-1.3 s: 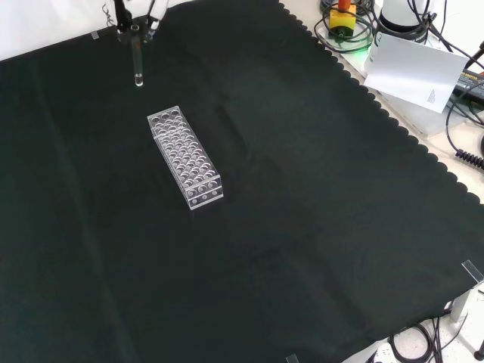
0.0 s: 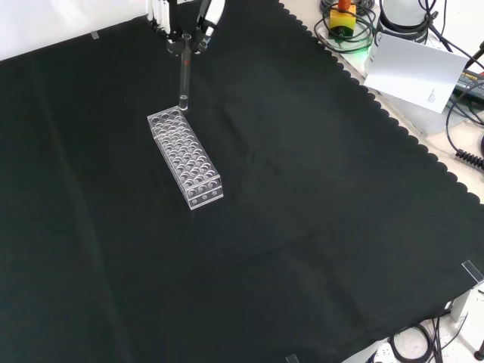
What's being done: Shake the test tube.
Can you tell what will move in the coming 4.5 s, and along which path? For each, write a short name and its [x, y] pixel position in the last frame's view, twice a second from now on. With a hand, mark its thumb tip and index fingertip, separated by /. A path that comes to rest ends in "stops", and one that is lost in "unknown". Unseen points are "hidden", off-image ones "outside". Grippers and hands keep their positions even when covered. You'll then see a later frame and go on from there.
clear glass test tube: [185, 72] [177, 54] [163, 22] [160, 15] [167, 41] [173, 66] [169, 72] [150, 44] [142, 28] [147, 39]
five-fingered robot hand: [194, 50]/[176, 48] [186, 34]/[168, 32] [175, 16]/[157, 14] outside outside outside [179, 52]/[160, 51] [160, 26]/[141, 24] [152, 10]/[133, 9] [157, 20]/[138, 19]

